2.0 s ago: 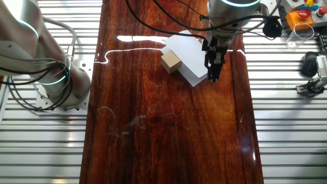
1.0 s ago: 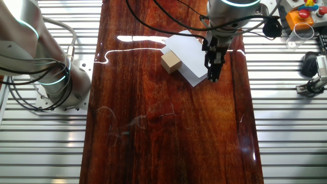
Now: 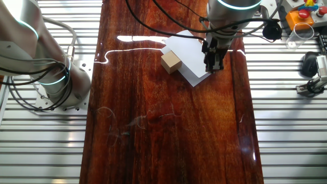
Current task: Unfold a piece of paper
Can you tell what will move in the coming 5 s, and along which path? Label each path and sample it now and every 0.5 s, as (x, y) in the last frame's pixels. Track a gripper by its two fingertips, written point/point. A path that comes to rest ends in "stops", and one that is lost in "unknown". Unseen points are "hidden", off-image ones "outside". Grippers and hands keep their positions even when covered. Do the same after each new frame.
gripper: (208, 62)/(209, 72) (209, 67)/(209, 67) (209, 67)/(209, 67) (209, 67)/(209, 67) (208, 67)/(208, 67) (209, 70)/(209, 70) (213, 77)/(213, 77) (212, 78)/(212, 78) (212, 78)/(212, 78) (206, 74)/(206, 74) (194, 72)/(194, 72)

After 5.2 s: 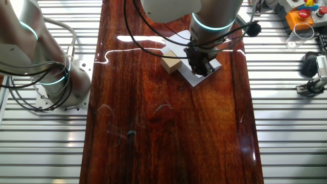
white sheet of paper: (191, 57) (191, 57) (191, 57) (192, 56) (195, 54) (200, 49) (205, 45) stops
gripper: (195, 72)/(195, 72) (192, 72)/(192, 72) (186, 74)/(186, 74) (195, 69)/(195, 69) (209, 58)/(209, 58) (222, 46)/(222, 46) (229, 39)/(229, 39) stops

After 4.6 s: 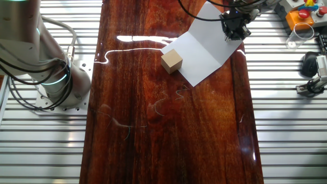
gripper: (227, 41)/(227, 41) (227, 39)/(227, 39) (229, 39)/(229, 39) (227, 42)/(227, 42) (227, 42)/(227, 42) (227, 43)/(227, 43) (225, 43)/(225, 43) (226, 43)/(226, 43) (226, 43)/(226, 43) (225, 43)/(225, 43) (228, 55)/(228, 55)

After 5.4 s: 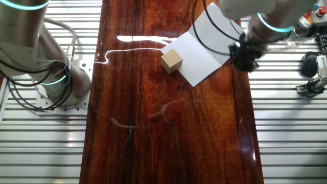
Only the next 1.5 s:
gripper: (234, 69)/(234, 69) (235, 73)/(235, 73) (237, 80)/(237, 80) (236, 86)/(236, 86)

